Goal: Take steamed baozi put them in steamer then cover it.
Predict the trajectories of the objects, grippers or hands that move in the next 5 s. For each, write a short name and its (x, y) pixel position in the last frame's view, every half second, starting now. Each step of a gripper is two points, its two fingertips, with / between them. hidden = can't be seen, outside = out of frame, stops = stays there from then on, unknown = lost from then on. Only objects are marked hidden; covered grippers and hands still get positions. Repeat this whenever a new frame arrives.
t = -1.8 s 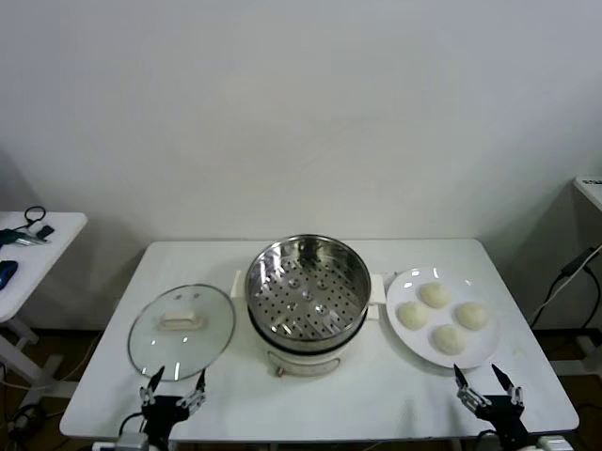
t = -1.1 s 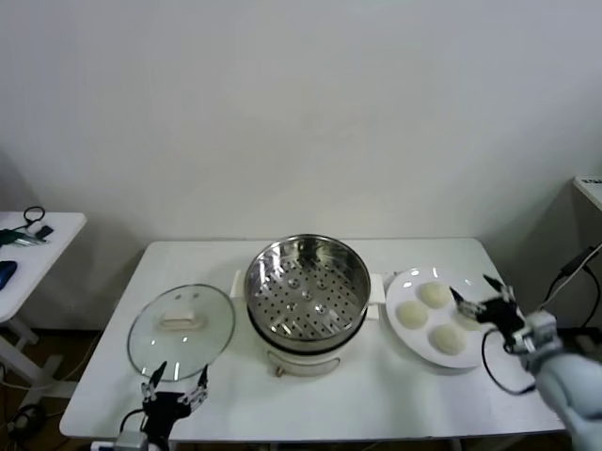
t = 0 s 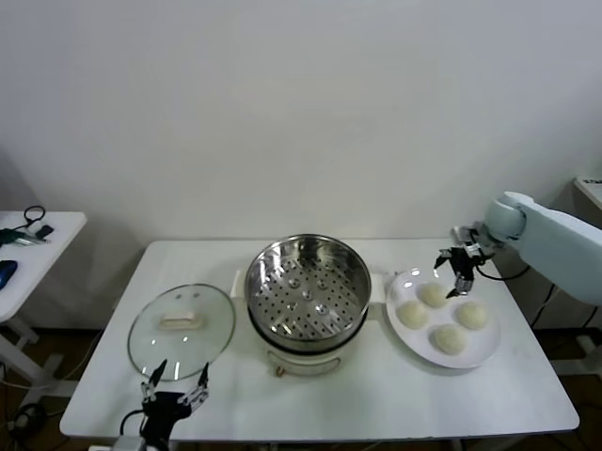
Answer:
white baozi: (435, 294) (435, 294) (434, 293) (416, 253) (348, 235) (314, 256) (308, 267) stops
robot's left gripper: (165, 363)/(205, 366) (165, 366)/(205, 369) (163, 366)/(204, 368) (164, 367)/(205, 370) (160, 365)/(202, 368) (159, 364)/(201, 366) (157, 363)/(200, 365) (156, 364)/(199, 366) (154, 363)/(198, 366) (150, 364)/(194, 366) (150, 367)/(193, 369)
robot's right gripper: (435, 273)/(446, 302) (432, 279)/(439, 307) (430, 282)/(435, 305) (401, 232)/(414, 256) (317, 227)/(345, 243) (298, 256)/(327, 262) (293, 266)/(320, 272) (297, 248)/(331, 261) (394, 230)/(415, 259) (416, 280)/(426, 311) (411, 297)/(417, 328)

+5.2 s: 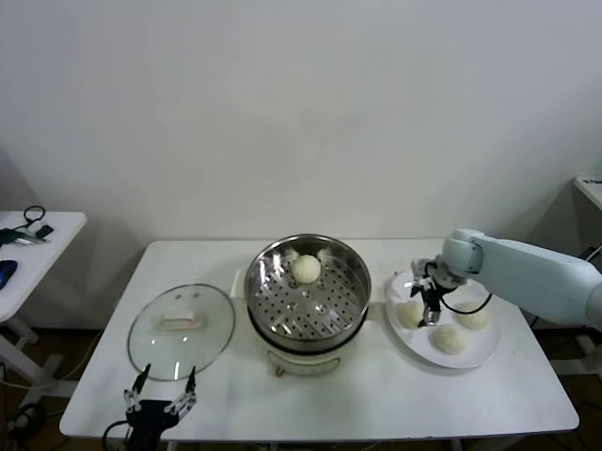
white baozi: (412, 315) (410, 312) (381, 260) (330, 238) (299, 265) (279, 293) stops
robot's right gripper: (409, 299)/(415, 329) (408, 301)/(412, 322) (393, 238)/(400, 261) (316, 231)/(323, 257) (285, 270)/(290, 295) (276, 282)/(280, 308) (302, 259)/(310, 293) (418, 262)/(430, 297) (452, 307)/(464, 343) (447, 320)/(457, 354) (443, 325)/(450, 352)

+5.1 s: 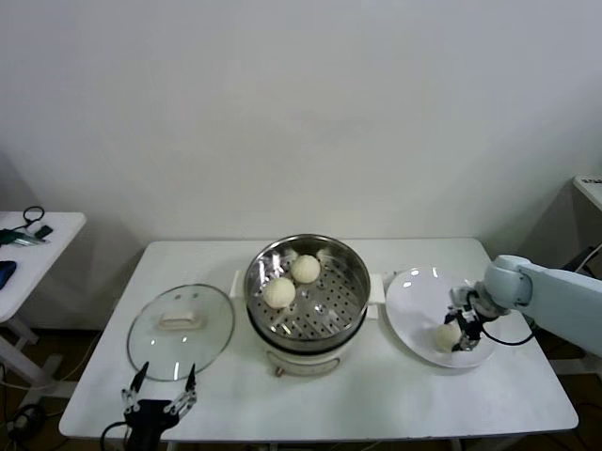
white baozi: (449, 337) (435, 294) (354, 255) (323, 300) (307, 323) stops
white baozi: hidden (472, 315) (472, 315) (472, 315) (472, 315) (472, 315) (472, 315) (472, 315) (472, 315) (472, 315) (460, 287)
robot's right gripper: (442, 326)/(449, 352) (423, 277)/(434, 302) (337, 250)/(362, 272) (301, 304)/(331, 315) (292, 319)/(322, 327) (296, 305)/(334, 319) (402, 253)/(428, 283) (458, 276)/(476, 307) (470, 294)/(484, 325) (465, 301)/(476, 329) (464, 288)/(471, 313)

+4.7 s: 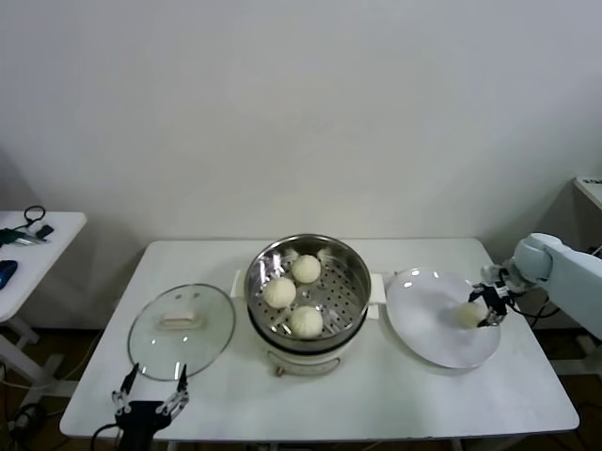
white baozi: (472, 315) (451, 269) (384, 253) (346, 276) (336, 289) (334, 293) stops
robot's left gripper: (137, 367)/(183, 368) (140, 364)/(186, 365) (140, 360)/(186, 362) (138, 362)/(184, 363) (137, 361)/(184, 363) (138, 360)/(184, 362) (138, 354)/(184, 356) (144, 341)/(188, 345) (135, 330)/(180, 337) (121, 318)/(157, 334) (154, 323)/(168, 341)
robot's right gripper: (467, 303)/(475, 327) (451, 263)/(458, 287) (377, 234)/(384, 263) (340, 266)/(347, 294) (333, 277)/(339, 304) (325, 268)/(333, 303) (336, 208)/(327, 243) (405, 186)/(380, 210) (459, 255)/(427, 266) (474, 314)/(440, 319) (481, 334)/(445, 335)

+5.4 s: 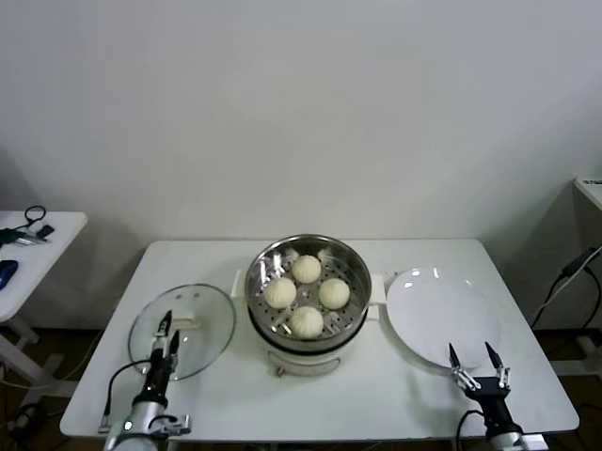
glass lid with white handle: (182, 332) (182, 332) (171, 323) (160, 314) (150, 305) (179, 281) (229, 267) (289, 274) (307, 281) (307, 284) (307, 286)
robot's left gripper: (168, 315)/(175, 334) (173, 302)/(177, 322) (172, 304)/(174, 315) (171, 308)/(171, 310) (142, 285)/(143, 287) (138, 244)/(139, 246) (207, 235)/(208, 237) (282, 242)/(283, 244) (298, 248)/(299, 251) (303, 254)/(303, 256) (300, 257)/(300, 259)
robot's right gripper: (486, 342)/(450, 342) (489, 348)/(452, 347) (484, 350)/(448, 348) (485, 349)/(448, 348) (497, 345)/(459, 343) (501, 341)/(462, 338) (490, 339)/(452, 339) stops

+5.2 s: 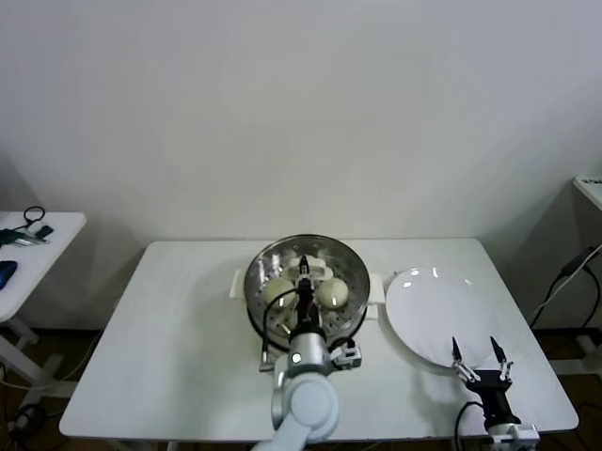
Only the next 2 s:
robot's left gripper: (299, 258)/(300, 260) (299, 258)/(300, 262) (294, 254)/(301, 274) (224, 252)/(253, 276) (132, 285)/(175, 294)

